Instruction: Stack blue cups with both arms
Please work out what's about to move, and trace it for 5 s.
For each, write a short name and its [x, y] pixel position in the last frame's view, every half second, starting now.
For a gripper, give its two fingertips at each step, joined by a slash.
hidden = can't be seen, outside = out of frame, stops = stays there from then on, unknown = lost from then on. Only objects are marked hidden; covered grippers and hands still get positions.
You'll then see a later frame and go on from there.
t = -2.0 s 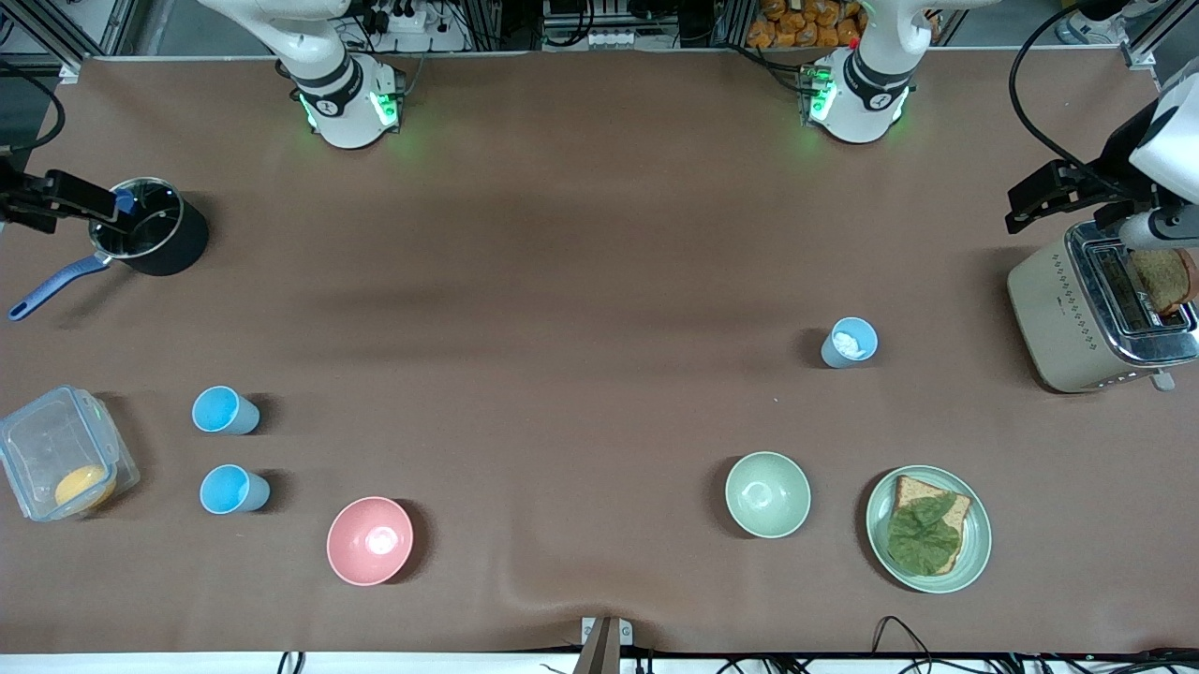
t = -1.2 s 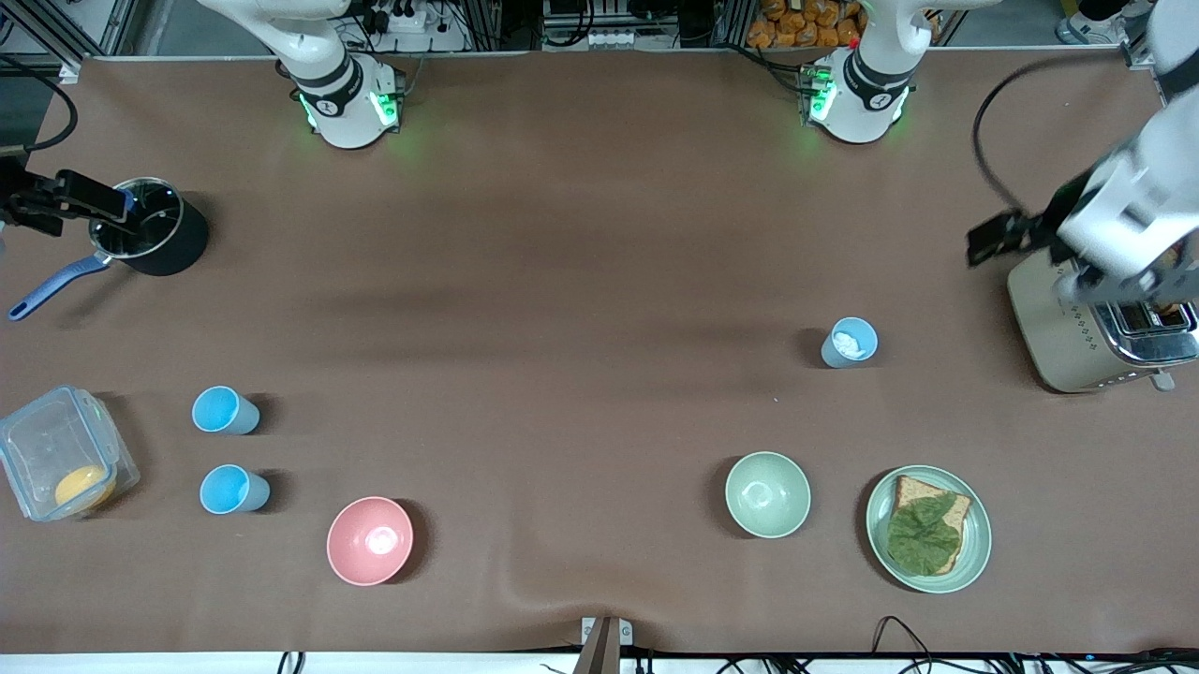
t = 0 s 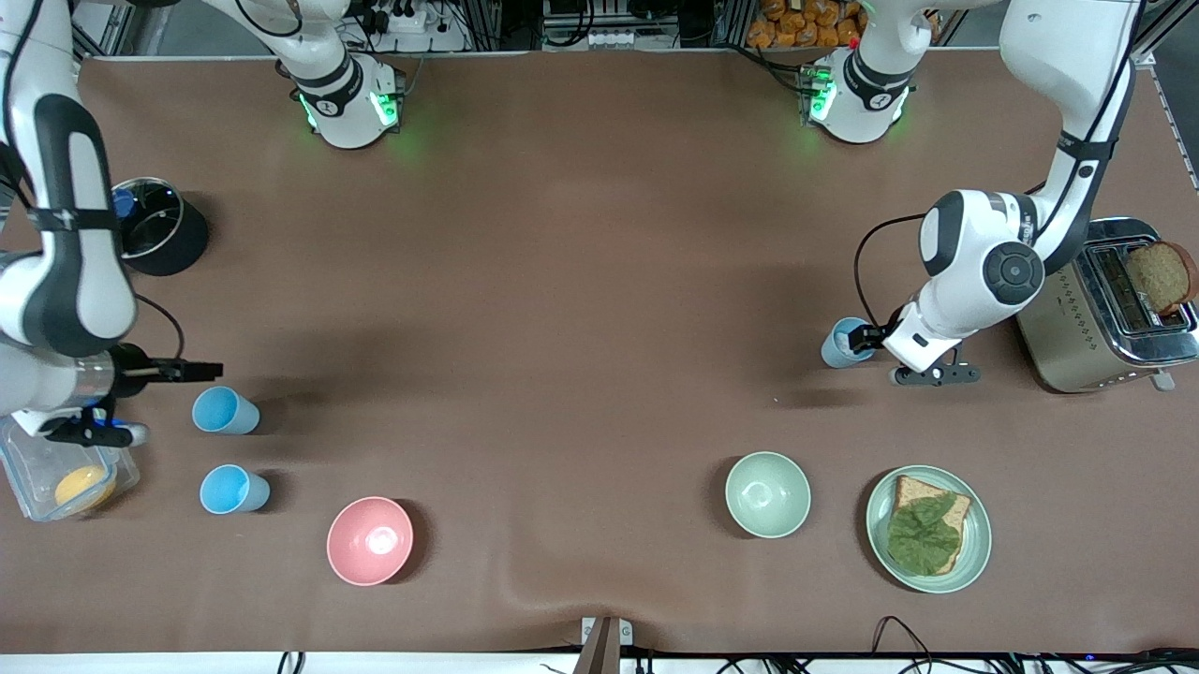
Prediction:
pale blue cup with white inside: [847, 343] [839, 343] [796, 332] [705, 305] [613, 278] [596, 275] stops
bright blue cup: [225, 410] [225, 410] [225, 410] [225, 410] [225, 410] [225, 410] [225, 410] [225, 410] [229, 409] [244, 395] [294, 385]
robot's left gripper: [856, 350]/[899, 348] [855, 346]/[878, 345] [836, 345]/[838, 345] [721, 317]/[723, 316] [616, 267]/[618, 267] [614, 267]/[617, 266] [589, 281]/[622, 272] [698, 272]/[757, 252] [915, 289]/[984, 272] [988, 259]/[1063, 245] [984, 253]/[1059, 239]
robot's right gripper: [166, 365]/[218, 369] [164, 378]/[216, 373] [143, 397]/[195, 383] [158, 401]/[208, 385] [163, 402]/[212, 383] [172, 405]/[219, 385] [172, 411]/[219, 390] [173, 427]/[219, 402] [200, 421]/[224, 406] [226, 408]/[228, 407] [276, 396]/[278, 395]

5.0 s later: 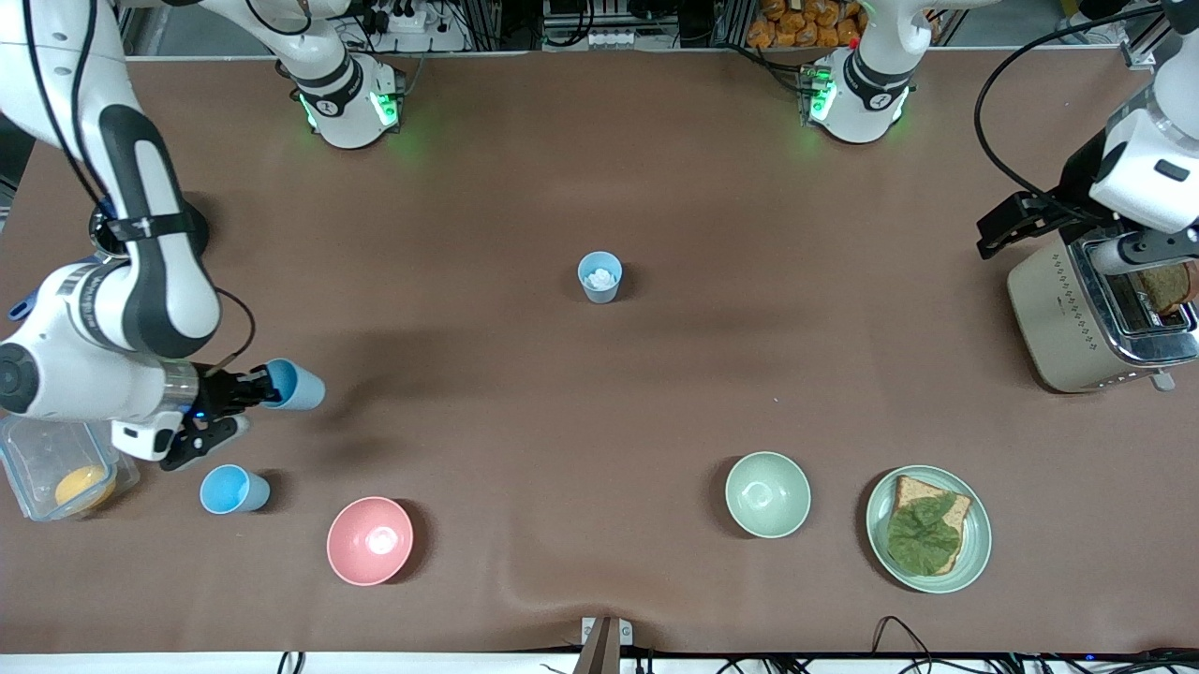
bright blue cup: [292, 386] [385, 367] [458, 321] [535, 274] [571, 272] [586, 267] [600, 262] stops
robot's left gripper: [984, 253]/[1059, 239] [983, 254]/[1057, 240] [960, 251]/[1035, 240] [980, 251]/[1057, 245] [989, 250]/[1066, 245] [980, 243]/[1057, 238] stops
robot's right gripper: [275, 397]/[277, 396] [365, 374]/[367, 373] [436, 334]/[438, 334] [521, 265]/[523, 265] [561, 270]/[563, 271] [576, 257]/[578, 258] [581, 254]/[583, 255] [572, 253]/[592, 257] [527, 259]/[579, 274] [391, 285]/[449, 290] [220, 317]/[280, 312]

